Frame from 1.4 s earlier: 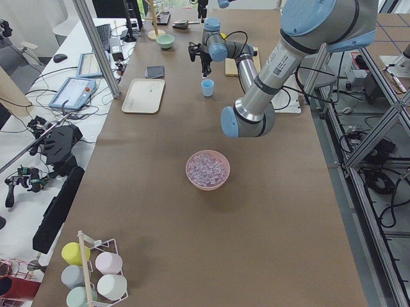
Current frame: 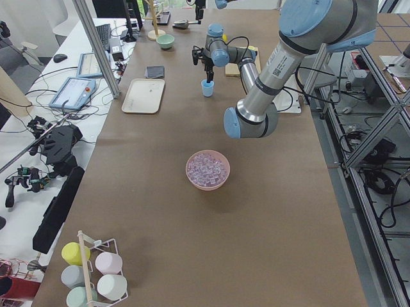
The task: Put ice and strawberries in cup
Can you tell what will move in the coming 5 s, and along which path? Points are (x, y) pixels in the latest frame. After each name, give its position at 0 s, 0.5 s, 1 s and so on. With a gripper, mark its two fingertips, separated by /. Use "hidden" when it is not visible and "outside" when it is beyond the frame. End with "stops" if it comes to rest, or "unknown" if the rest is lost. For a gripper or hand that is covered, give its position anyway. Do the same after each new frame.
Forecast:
robot's left gripper: (208, 83)/(206, 72) (191, 96)/(192, 85) (184, 105)/(186, 94) (184, 105)/(186, 93) (185, 104)/(187, 92) (185, 104)/(187, 92) (185, 104)/(186, 92) (184, 105)/(186, 93) (176, 113)/(180, 101) (174, 117)/(178, 106) (174, 117)/(178, 106)
robot's right gripper: (200, 26)/(198, 22) (198, 41)/(198, 37) (201, 60)/(201, 54) (204, 62)/(203, 55) (204, 62)/(203, 55) (204, 63)/(203, 57) (203, 62)/(203, 60) (201, 61)/(201, 59) (205, 70)/(205, 67) (207, 79)/(207, 77) (207, 83)/(208, 80)

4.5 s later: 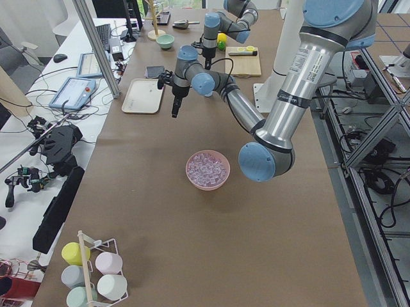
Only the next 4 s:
robot's left gripper: (174, 117)/(178, 106) (174, 117)/(178, 106) (175, 118)/(178, 106) (171, 124)/(176, 111) (164, 159)/(173, 145) (168, 184)/(175, 167) (167, 194)/(175, 176) (170, 203)/(178, 183) (170, 203)/(178, 184)
robot's right gripper: (207, 79)/(207, 76) (207, 83)/(208, 80) (208, 84)/(208, 78) (201, 67)/(200, 59) (195, 37)/(194, 31) (202, 15)/(199, 8) (207, 7)/(205, 1) (210, 8)/(209, 2) (211, 8)/(209, 2)

